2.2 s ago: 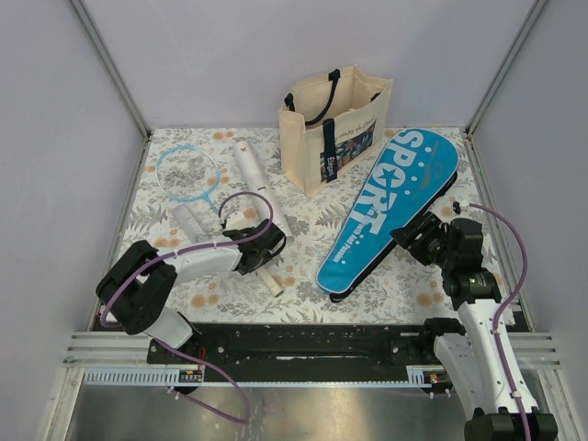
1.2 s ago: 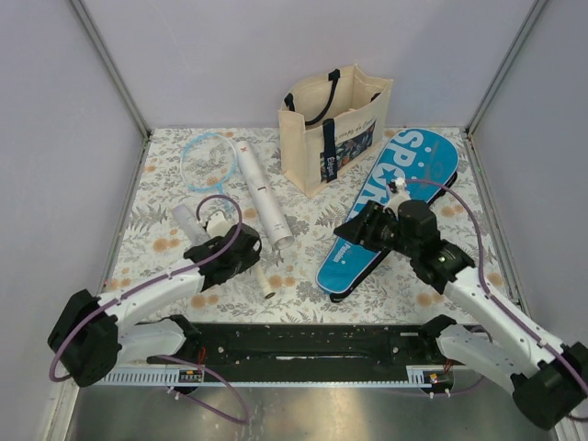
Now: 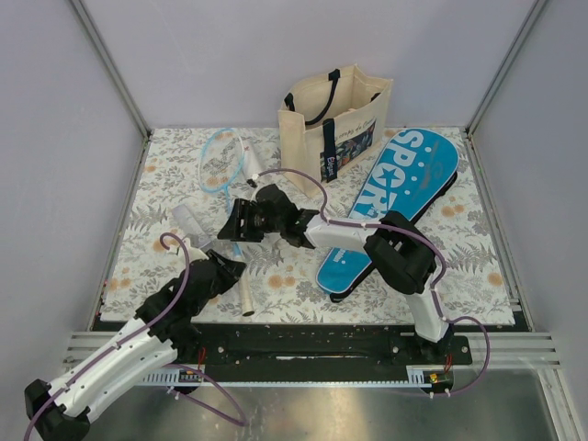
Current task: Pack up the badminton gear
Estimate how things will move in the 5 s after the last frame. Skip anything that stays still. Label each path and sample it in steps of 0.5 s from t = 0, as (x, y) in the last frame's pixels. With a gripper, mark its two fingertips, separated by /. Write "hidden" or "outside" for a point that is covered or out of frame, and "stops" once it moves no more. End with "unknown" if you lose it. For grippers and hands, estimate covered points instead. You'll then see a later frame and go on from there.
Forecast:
blue badminton racket: (231, 215) (230, 215) (230, 215) (224, 211) (233, 187) (264, 157) (344, 154) (419, 197) (440, 226) (436, 239) (426, 244)
robot's left gripper: (237, 268)/(242, 264) (236, 269)/(241, 264) (235, 268)/(240, 263) (235, 267)/(240, 263) (231, 259)/(244, 251) (228, 252)/(252, 247) (255, 246)/(278, 252) (319, 253)/(336, 269) (350, 267)/(363, 286) (364, 275)/(364, 275) (363, 264)/(370, 274)
robot's right gripper: (219, 236)/(232, 238) (224, 232)/(237, 233) (224, 234)/(238, 235) (228, 234)/(228, 234) (237, 221)/(237, 221) (260, 191)/(260, 191) (337, 184)/(337, 184) (403, 236)/(403, 236) (421, 259)/(421, 259) (415, 267)/(415, 267) (406, 269)/(406, 269)

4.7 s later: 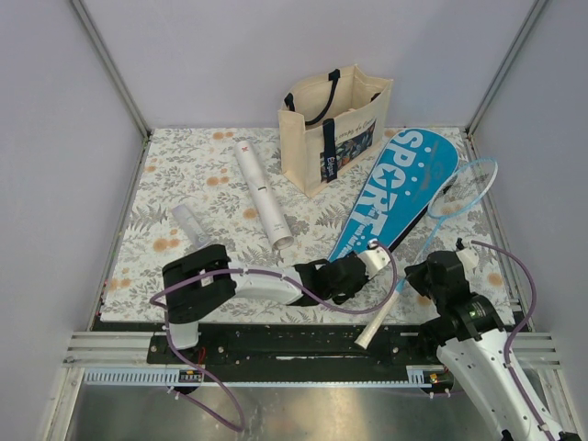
blue badminton racket: (427, 244) (425, 244) (426, 244) (426, 243) (443, 234) (434, 243) (423, 246) (412, 248) (401, 253) (392, 254) (391, 248)
robot's left gripper: (364, 273)/(364, 273) (366, 263)/(374, 274) (369, 269)/(369, 269) (365, 258)/(372, 266) (360, 261)/(368, 274) (367, 262)/(367, 262) (370, 253)/(370, 253) (367, 261)/(367, 261) (366, 252)/(366, 252) (367, 256)/(367, 256) (365, 261)/(365, 261)
robot's right gripper: (409, 270)/(409, 270) (408, 269)/(408, 269) (408, 270)/(408, 270) (408, 269)/(408, 269) (421, 263)/(421, 263) (420, 265)/(420, 265) (402, 271)/(402, 271) (387, 272)/(387, 272) (379, 279)/(379, 279) (373, 273)/(373, 273) (374, 272)/(374, 272)

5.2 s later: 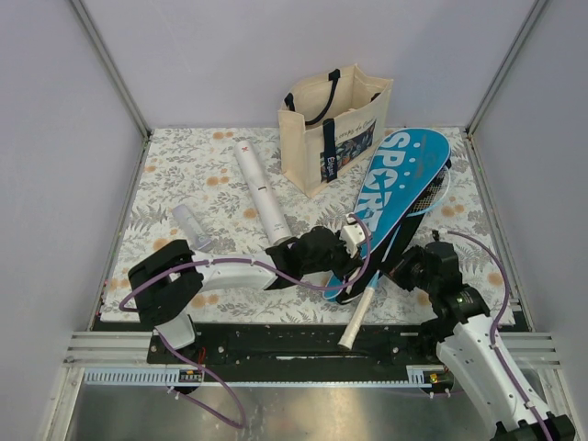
blue badminton racket: (393, 243) (398, 230) (402, 218) (402, 216) (402, 214) (401, 215) (399, 217) hidden hidden hidden hidden
blue SPORT racket cover: (392, 208) (393, 209) (397, 211) (395, 211) (395, 211) (395, 212) (394, 215) (392, 221) stops
robot's left gripper: (364, 262)/(364, 262) (361, 264)/(361, 264) (360, 263)/(360, 263) (358, 261)/(358, 261) (356, 259)/(356, 259) (356, 258)/(356, 258) (356, 259)/(356, 259) (356, 274)/(362, 281) (348, 292)/(354, 300) (331, 296)/(338, 303) (313, 289)/(323, 295)
robot's right gripper: (378, 266)/(378, 266) (383, 248)/(383, 248) (390, 233)/(390, 233) (387, 229)/(387, 229) (387, 226)/(387, 226) (385, 228)/(385, 228) (382, 227)/(383, 229) (405, 227)/(411, 241) (408, 229)/(419, 247) (396, 248)/(408, 265) (394, 252)/(398, 257)

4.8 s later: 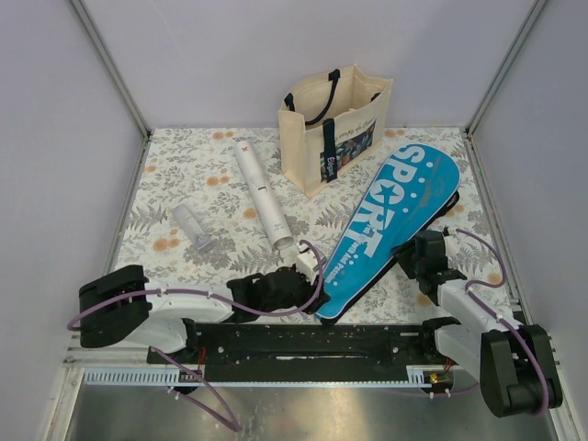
blue SPORT racket cover: (390, 223) (388, 223) (386, 222) (385, 222) (384, 220) (383, 219) (378, 218) (368, 217) (361, 217) stops
robot's left gripper: (322, 290)/(330, 297) (294, 291)/(312, 297) (291, 294)/(309, 292) (284, 300)/(302, 292) (292, 301)/(307, 288) (297, 297)/(307, 282) (292, 282)/(294, 277) (278, 277)/(278, 277) (269, 279)/(270, 279) stops
robot's right gripper: (394, 249)/(401, 259) (394, 252)/(394, 252) (388, 245)/(388, 245) (386, 241)/(386, 241) (384, 236)/(384, 236) (383, 234)/(383, 234) (383, 240)/(383, 240) (387, 228)/(396, 240) (436, 195)/(449, 206) (433, 200)/(444, 210) (428, 208)/(434, 216)

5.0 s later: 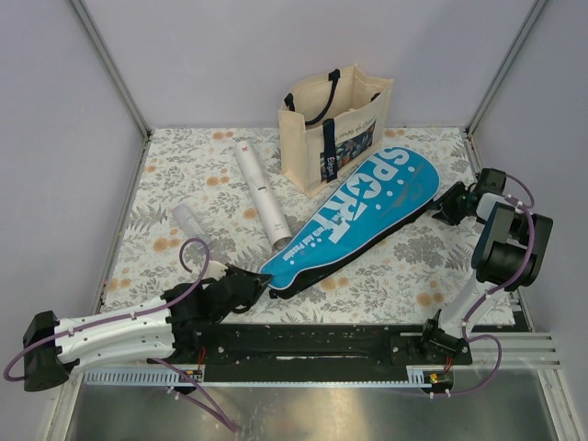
blue SPORT racket cover: (359, 217) (359, 217) (359, 217) (359, 216) (359, 216) (365, 217) (376, 227) (371, 216) (372, 216) (370, 211) (366, 203)
robot's left gripper: (269, 277)/(269, 276) (269, 277)/(270, 277) (270, 276)/(270, 276) (271, 274)/(271, 274) (272, 274)/(272, 274) (256, 268)/(271, 255) (258, 250)/(281, 261) (286, 282)/(295, 310) (290, 283)/(297, 310) (299, 283)/(302, 291) (292, 269)/(293, 270)
robot's right gripper: (428, 207)/(434, 215) (429, 206)/(433, 211) (425, 210)/(427, 213) (399, 217)/(409, 233) (385, 213)/(388, 221) (394, 205)/(394, 205) (399, 207)/(399, 207) (395, 194)/(395, 194) (395, 194)/(395, 194) (395, 190)/(395, 191) (393, 181)/(397, 194)

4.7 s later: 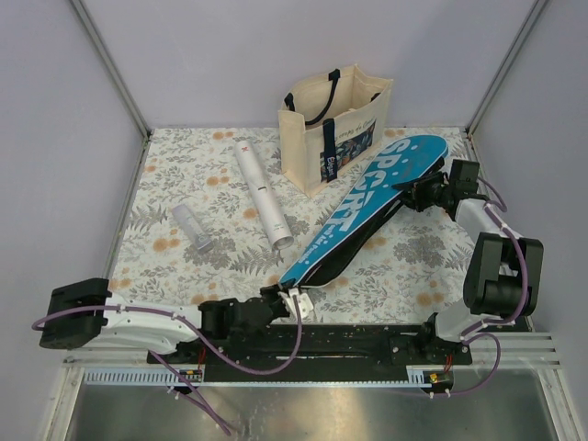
blue SPORT racket cover: (369, 209) (363, 198) (358, 201) (353, 204) (353, 206) (354, 207) (355, 209) (356, 209) (357, 210) (356, 208) (354, 203)
robot's left gripper: (296, 280)/(296, 281) (288, 267)/(289, 269) (286, 272)/(287, 273) (284, 279)/(285, 280) (284, 283)/(285, 285) (284, 284)/(285, 285) (286, 286)/(287, 287) (287, 286)/(287, 288) (286, 286)/(287, 287) (285, 284)/(286, 286) (287, 275)/(288, 276)
robot's right gripper: (393, 186)/(394, 194) (397, 176)/(405, 189) (424, 160)/(432, 164) (422, 150)/(429, 152) (415, 140)/(419, 141) (417, 136)/(420, 138) (420, 136)/(421, 139) (419, 138)/(419, 141) (419, 142)/(419, 142) (417, 151)/(417, 151) (392, 161)/(392, 161)

